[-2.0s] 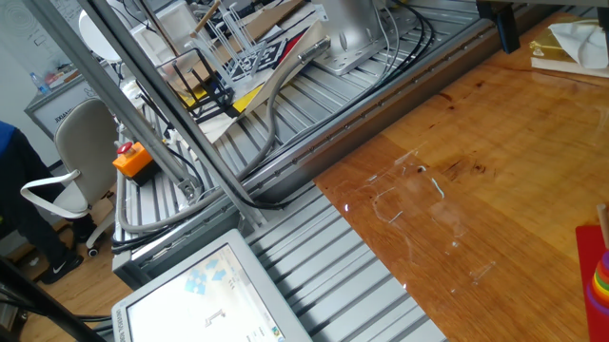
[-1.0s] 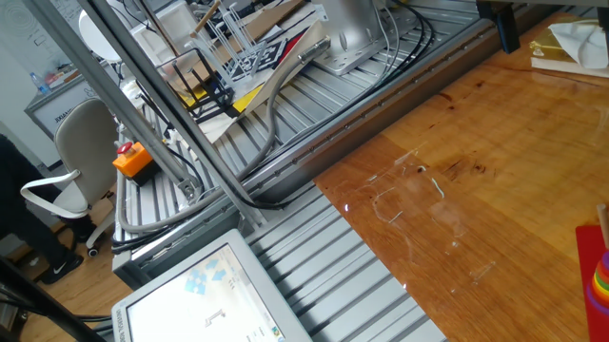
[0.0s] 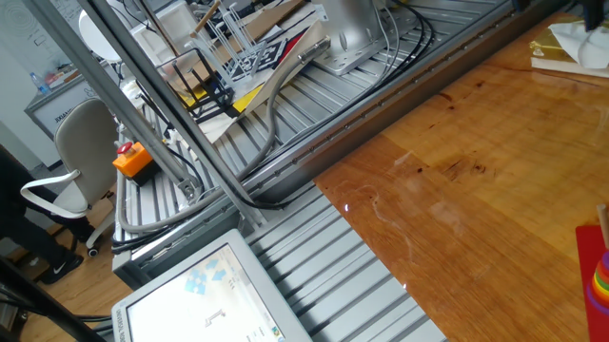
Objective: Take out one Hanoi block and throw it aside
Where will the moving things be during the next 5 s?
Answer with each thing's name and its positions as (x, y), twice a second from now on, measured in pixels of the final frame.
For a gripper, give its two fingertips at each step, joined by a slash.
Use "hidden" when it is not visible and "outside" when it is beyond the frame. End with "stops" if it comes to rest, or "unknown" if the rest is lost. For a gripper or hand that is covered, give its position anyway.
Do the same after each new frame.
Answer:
black two-finger gripper: (521, 10)/(592, 28) (535, 5)/(574, 17) (550, 13)/(560, 15) (562, 17)/(573, 19) outside outside (451, 7)/(494, 11) (472, 18)/(522, 24) (518, 43)/(580, 49) (527, 58)/(590, 68) (528, 66)/(591, 79)

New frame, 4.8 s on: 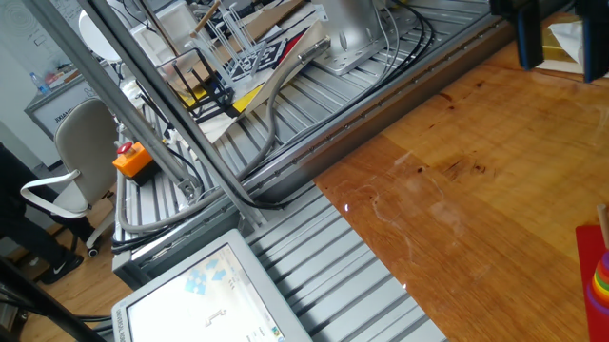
black two-finger gripper: (532, 67)/(596, 80) (522, 65)/(584, 77) (513, 62)/(573, 74) (509, 62)/(568, 75) (512, 58)/(570, 71) (514, 57)/(573, 70) (515, 63)/(575, 75) (516, 69)/(578, 81) (519, 62)/(576, 74) (533, 56)/(572, 66) (553, 63)/(569, 65)

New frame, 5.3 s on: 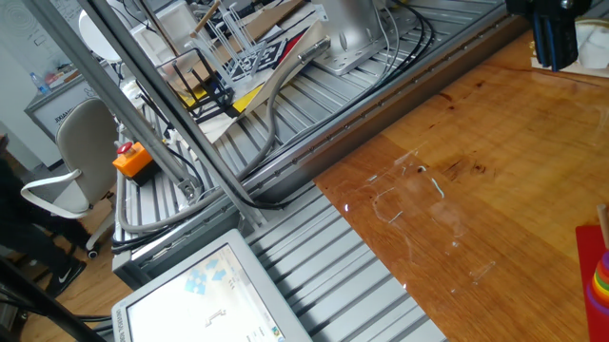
black two-finger gripper: (546, 66)/(562, 68) (542, 66)/(559, 69) (542, 66)/(559, 69) (544, 77)/(568, 82) (546, 90)/(579, 98) (547, 109)/(583, 120) (544, 123)/(579, 134) (541, 138)/(575, 149) (546, 144)/(579, 155) (562, 144)/(596, 155) (574, 148)/(607, 160)

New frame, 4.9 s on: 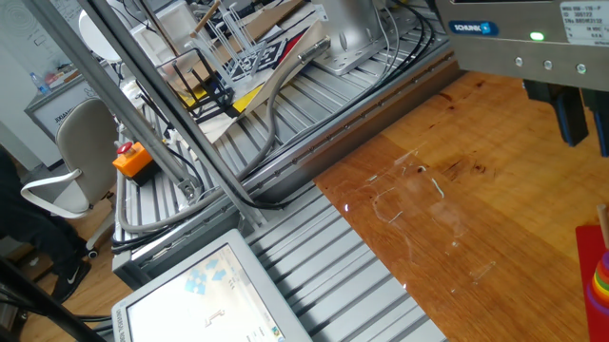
black two-finger gripper: (575, 144)/(607, 156) (574, 163)/(607, 175) (572, 182)/(607, 195) (556, 198)/(607, 218) (555, 213)/(607, 235) (563, 225)/(607, 247) (572, 226)/(607, 248) (579, 235)/(607, 256) (580, 244)/(607, 267) (581, 253)/(607, 275) (593, 258)/(607, 269)

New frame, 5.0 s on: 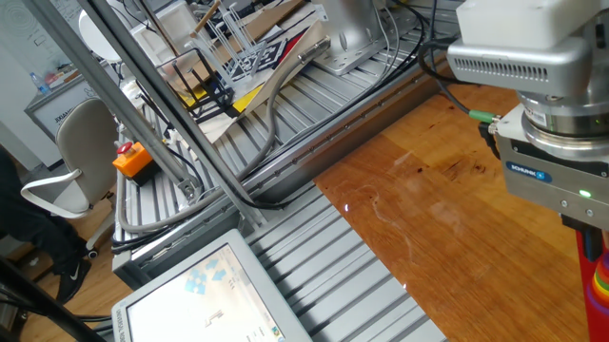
black two-finger gripper: (593, 258)/(607, 269) (593, 258)/(607, 269) (581, 254)/(607, 274) (579, 254)/(607, 276) (580, 255)/(607, 276) (581, 255)/(607, 275) (589, 257)/(607, 271) (592, 258)/(607, 269) (591, 257)/(607, 267) (593, 254)/(607, 264) (594, 249)/(607, 260)

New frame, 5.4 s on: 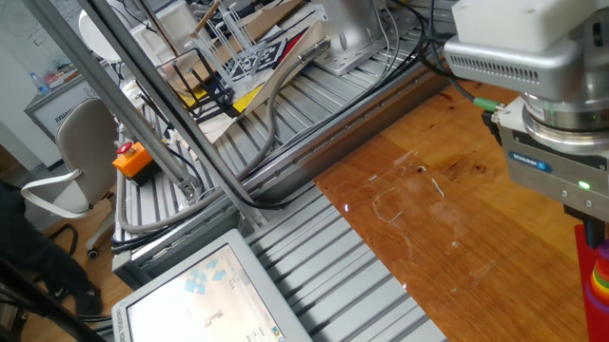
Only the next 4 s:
small purple Hanoi ring: (607, 250) (602, 238) (591, 225) (564, 208) (537, 190) (513, 177) (495, 171) (488, 172) (488, 175)
black two-finger gripper: (595, 246)/(607, 256) (588, 234)/(607, 245) (578, 222)/(603, 232) (552, 205)/(576, 215) (525, 188)/(548, 197) (502, 175)/(523, 183) (485, 169)/(504, 176) (479, 170)/(497, 177) (479, 173)/(496, 180)

